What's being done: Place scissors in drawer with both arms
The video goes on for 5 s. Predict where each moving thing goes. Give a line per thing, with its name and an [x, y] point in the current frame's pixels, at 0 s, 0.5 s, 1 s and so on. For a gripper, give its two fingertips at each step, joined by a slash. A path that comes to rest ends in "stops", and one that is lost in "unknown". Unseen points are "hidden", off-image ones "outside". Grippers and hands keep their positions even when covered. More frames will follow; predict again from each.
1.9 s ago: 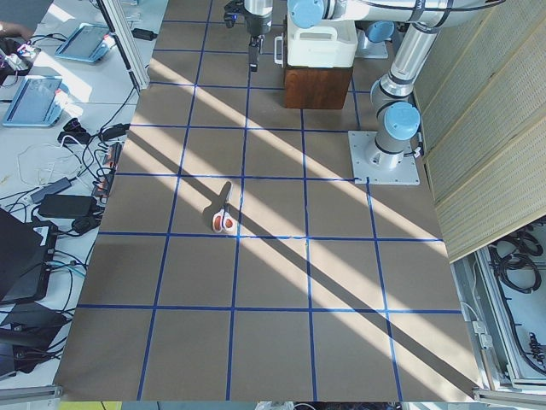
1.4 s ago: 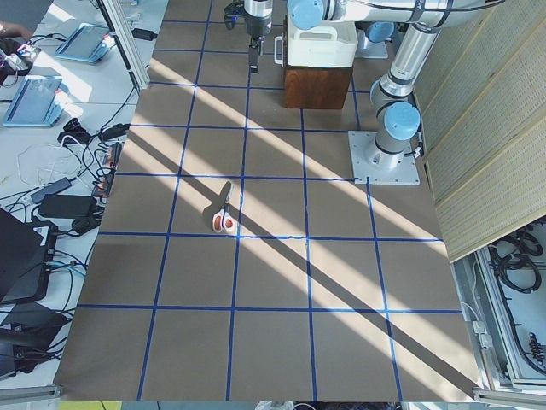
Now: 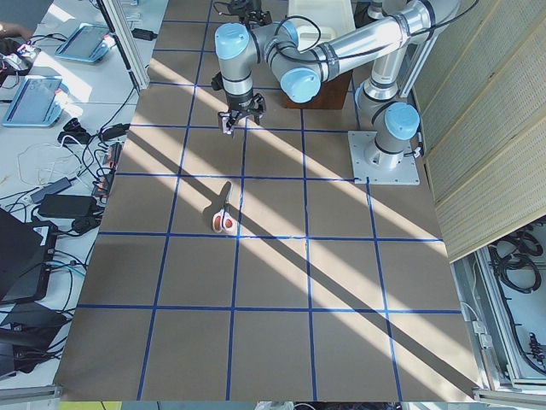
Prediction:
orange-handled scissors: [224, 213] [224, 213] [224, 213] [224, 213] [224, 213] [224, 213] [223, 212] [222, 211] [221, 203] [219, 187] [218, 170]
wooden drawer with white handle: [302, 57] [302, 57] [302, 57] [302, 57] [302, 57] [302, 57] [301, 57] [299, 57] [294, 57] [286, 57] [278, 57]
robot's left gripper: [236, 134]/[258, 122] [217, 162]/[243, 157] [213, 186]/[238, 184] [211, 198]/[236, 200] [213, 205]/[236, 207] [214, 207]/[237, 209] [216, 208]/[237, 209] [222, 209]/[231, 210] [219, 206]/[228, 207] [215, 190]/[224, 192] [217, 170]/[226, 171]
robot's right gripper: [268, 40]/[252, 35] [266, 39]/[248, 39] [277, 40]/[261, 45] [277, 46]/[260, 53] [278, 51]/[260, 59] [279, 51]/[262, 59] [280, 52]/[263, 60] [279, 54]/[263, 61] [273, 58]/[263, 62] [266, 59]/[256, 63] [256, 60]/[246, 64]

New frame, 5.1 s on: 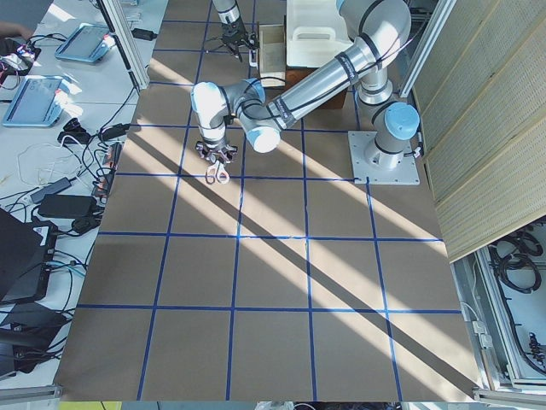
orange-handled scissors: [218, 166] [222, 151] [226, 137] [229, 125] [230, 122] [231, 119] [246, 82] [257, 66] [267, 57] [269, 56] [267, 60]
wooden drawer with white handle: [276, 57] [272, 58] [268, 58] stops
robot's left gripper: [217, 164]/[227, 165] [220, 147]/[230, 148] [226, 129]/[235, 130] [227, 125]/[236, 125] [228, 121]/[238, 121] [231, 113]/[240, 113] [240, 84]/[249, 84] [253, 66]/[261, 65] [262, 59]/[271, 58] [266, 57]/[274, 56] [262, 58]/[270, 58]
robot's right gripper: [255, 61]/[244, 64] [250, 60]/[239, 62] [244, 58]/[232, 61] [240, 58]/[229, 60] [239, 52]/[224, 53] [236, 23]/[217, 20] [251, 5]/outside outside outside outside outside

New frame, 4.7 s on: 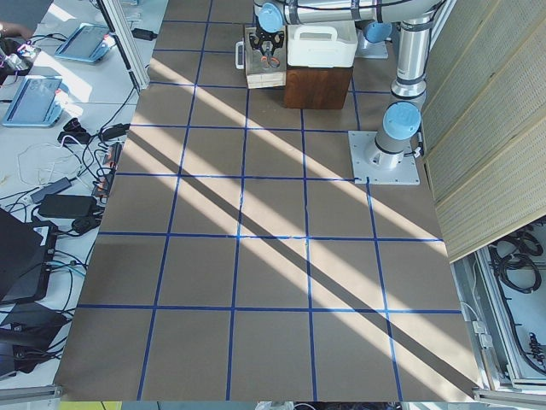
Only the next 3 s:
robot's left gripper: [264, 57]/[272, 56] [262, 59]/[270, 59] [255, 53]/[273, 51] [248, 46]/[265, 40] [240, 57]/[253, 44] [246, 71]/[253, 55] [251, 76]/[256, 59]

